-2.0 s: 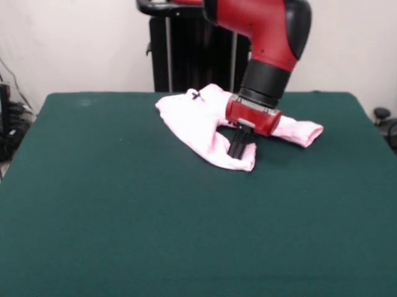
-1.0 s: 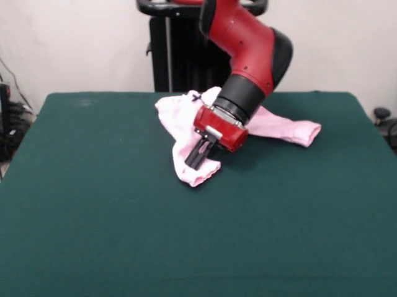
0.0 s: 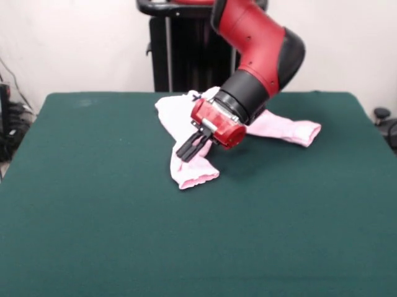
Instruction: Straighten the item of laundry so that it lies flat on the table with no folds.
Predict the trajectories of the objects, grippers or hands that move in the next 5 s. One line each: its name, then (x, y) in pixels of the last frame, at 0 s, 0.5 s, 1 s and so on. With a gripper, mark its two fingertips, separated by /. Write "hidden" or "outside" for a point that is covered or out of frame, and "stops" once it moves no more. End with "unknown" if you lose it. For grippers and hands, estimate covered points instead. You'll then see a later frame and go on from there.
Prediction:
pink baby pants: (214, 126) (214, 126) (213, 126) (212, 126) (212, 126) (213, 127) (213, 127) (215, 131) (220, 141) (225, 149) (230, 150)
gripper: (181, 157)/(181, 157) (189, 155)/(189, 155) (170, 155)/(170, 155) (169, 160)/(169, 160) (169, 161)/(169, 161) (170, 164)/(170, 164) (170, 165)/(170, 165) (173, 170)/(173, 170) (199, 191)/(199, 191) (228, 201)/(228, 201) (251, 197)/(251, 197)

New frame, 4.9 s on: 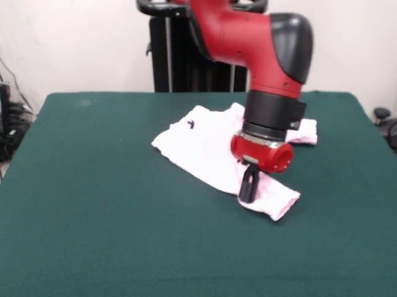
gripper: (246, 202)/(246, 202) (282, 157)/(282, 157) (232, 120)/(232, 120) (176, 105)/(176, 105) (176, 104)/(176, 104) (203, 103)/(203, 103) (246, 109)/(246, 109) (272, 119)/(272, 119) (258, 132)/(258, 132) stops

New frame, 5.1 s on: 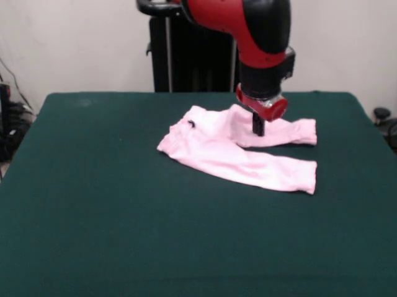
pink baby pants: (235, 147) (239, 148) (251, 147) (255, 147) stops
gripper: (258, 134)/(258, 134) (296, 139)/(296, 139) (327, 135)/(327, 135) (322, 109)/(322, 109) (297, 68)/(297, 68) (237, 72)/(237, 72) (159, 92)/(159, 92) (157, 99)/(157, 99) (151, 116)/(151, 116) (131, 132)/(131, 132) (112, 129)/(112, 129)

